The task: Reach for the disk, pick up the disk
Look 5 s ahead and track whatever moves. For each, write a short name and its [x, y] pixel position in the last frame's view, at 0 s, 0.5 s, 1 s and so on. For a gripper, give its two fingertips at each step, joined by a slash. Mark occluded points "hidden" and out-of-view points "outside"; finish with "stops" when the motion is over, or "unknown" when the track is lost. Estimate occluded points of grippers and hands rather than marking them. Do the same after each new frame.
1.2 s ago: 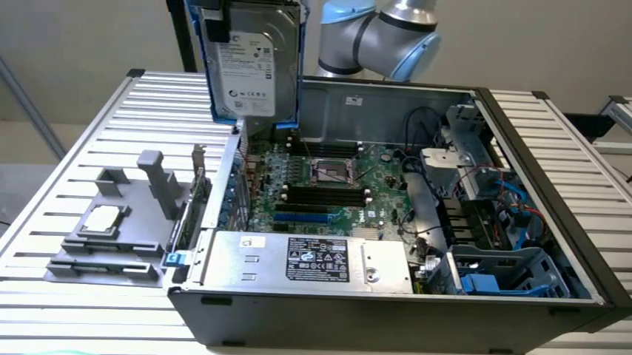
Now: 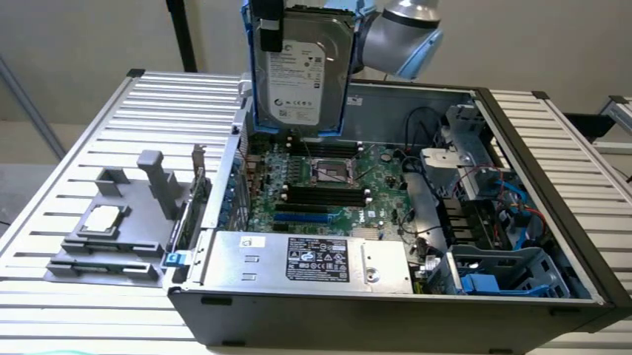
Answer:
hard drive in blue caddy: [301, 73] [323, 77] [344, 82] [366, 86] [387, 91] [409, 96] [426, 105] [441, 115] [456, 125] [471, 135] [491, 148]
black robot gripper: [271, 51]/[272, 40] [293, 56]/[294, 45] [316, 60]/[316, 49] [339, 64]/[339, 53] [362, 68]/[361, 57] [385, 74]/[383, 64] [401, 85]/[400, 74] [417, 96]/[415, 84] [432, 108]/[429, 95] [445, 119]/[442, 106] [464, 134]/[461, 120]

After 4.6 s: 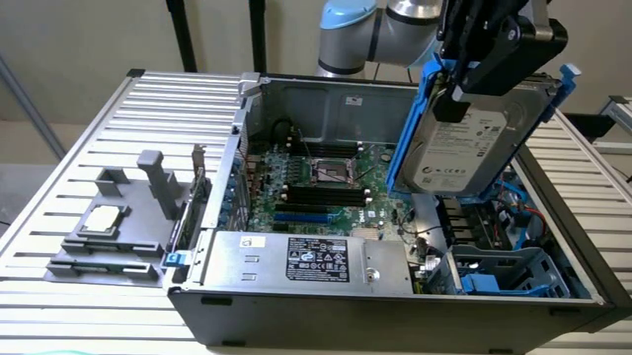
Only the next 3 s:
hard drive in blue caddy: [474, 137] [495, 150] [517, 163] [540, 176] [553, 179] [565, 182] [578, 186]
black robot gripper: [447, 121]/[444, 108] [469, 137]/[465, 123] [493, 151]/[488, 137] [518, 165]/[512, 150] [536, 168]/[530, 154] [554, 172]/[547, 157] [572, 176]/[565, 161]

